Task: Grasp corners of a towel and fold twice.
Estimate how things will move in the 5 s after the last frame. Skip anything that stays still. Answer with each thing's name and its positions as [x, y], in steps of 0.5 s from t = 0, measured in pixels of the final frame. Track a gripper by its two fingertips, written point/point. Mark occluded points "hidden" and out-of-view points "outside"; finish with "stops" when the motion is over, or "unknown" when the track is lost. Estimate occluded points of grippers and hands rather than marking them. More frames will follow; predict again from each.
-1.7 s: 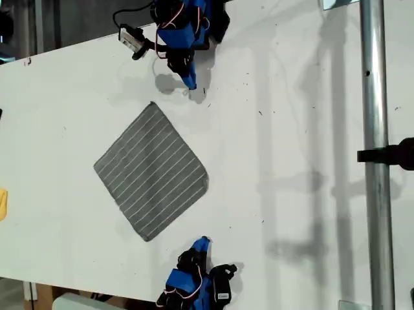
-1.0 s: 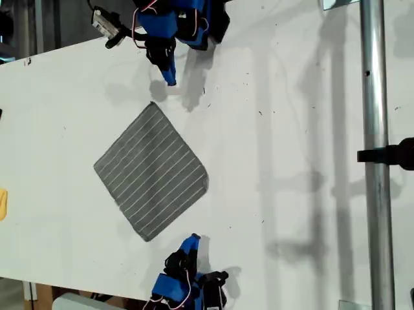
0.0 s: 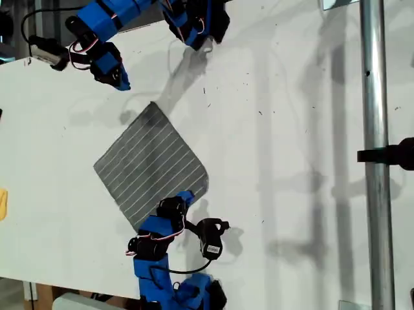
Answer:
robot's left gripper: [189, 188]/[189, 188] [189, 183]/[189, 183] [190, 184]/[190, 184] [187, 185]/[187, 185] [186, 186]/[186, 186] [188, 183]/[188, 183] [179, 176]/[174, 188] [189, 171]/[184, 183] [196, 171]/[193, 178] [200, 180]/[197, 186] [206, 197]/[206, 197]
robot's right gripper: [126, 83]/[126, 83] [131, 87]/[132, 107] [136, 101]/[140, 116] [147, 105]/[153, 119] [149, 104]/[150, 108] [149, 106]/[149, 106] [149, 106]/[149, 107] [149, 106]/[149, 107] [149, 106]/[149, 107] [150, 107]/[150, 107] [153, 111]/[153, 111]

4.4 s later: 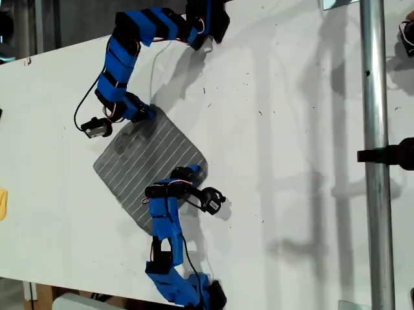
gray striped towel: [151, 169] [154, 177] [156, 181] [157, 181] [157, 181] [159, 179] [162, 175] [177, 174] [184, 176] [170, 180] [161, 182]
robot's left gripper: [199, 176]/[196, 183] [205, 194]/[205, 194] [209, 205]/[206, 212] [203, 197]/[199, 208] [207, 189]/[202, 200] [205, 186]/[205, 187] [208, 189]/[208, 189] [243, 203]/[243, 204] [220, 207]/[220, 208] [172, 218]/[172, 219] [171, 223]/[171, 223]
robot's right gripper: [149, 106]/[150, 107] [152, 111]/[152, 111] [156, 113]/[156, 113] [156, 113]/[156, 113] [156, 113]/[156, 113] [156, 112]/[156, 113] [164, 111]/[165, 111] [195, 108]/[195, 108] [173, 120]/[173, 120] [130, 139]/[130, 139] [124, 137]/[124, 138]

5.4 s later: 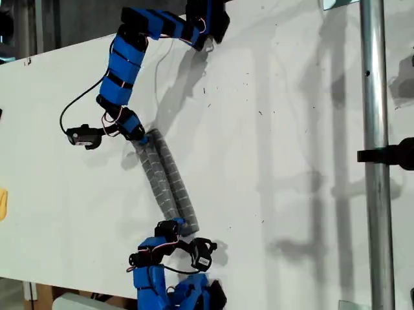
gray striped towel: [167, 183] [167, 182] [166, 180] [166, 179] [167, 180] [167, 180] [167, 180] [168, 180] [171, 179] [177, 170] [190, 142]
robot's left gripper: [185, 220]/[185, 221] [196, 218]/[196, 220] [195, 230]/[193, 247] [194, 246]/[197, 263] [217, 254]/[219, 263] [227, 246]/[227, 247] stops
robot's right gripper: [139, 129]/[139, 129] [152, 124]/[152, 124] [153, 119]/[155, 122] [146, 100]/[148, 116] [173, 76]/[170, 94] [169, 78]/[166, 97] [144, 108]/[148, 130] [150, 121]/[155, 142] [160, 138]/[161, 143] [171, 107]/[171, 107] [171, 80]/[171, 81]

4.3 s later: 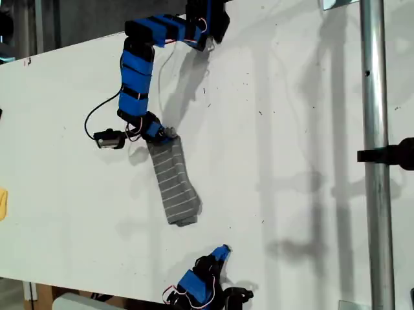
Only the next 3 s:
gray striped towel: [173, 179] [185, 151] [196, 129] [197, 143] stops
robot's right gripper: [168, 128]/[169, 129] [168, 70]/[168, 71] [183, 111]/[183, 111] [181, 141]/[184, 156] [161, 120]/[161, 134] [182, 87]/[182, 87] [185, 78]/[183, 81]

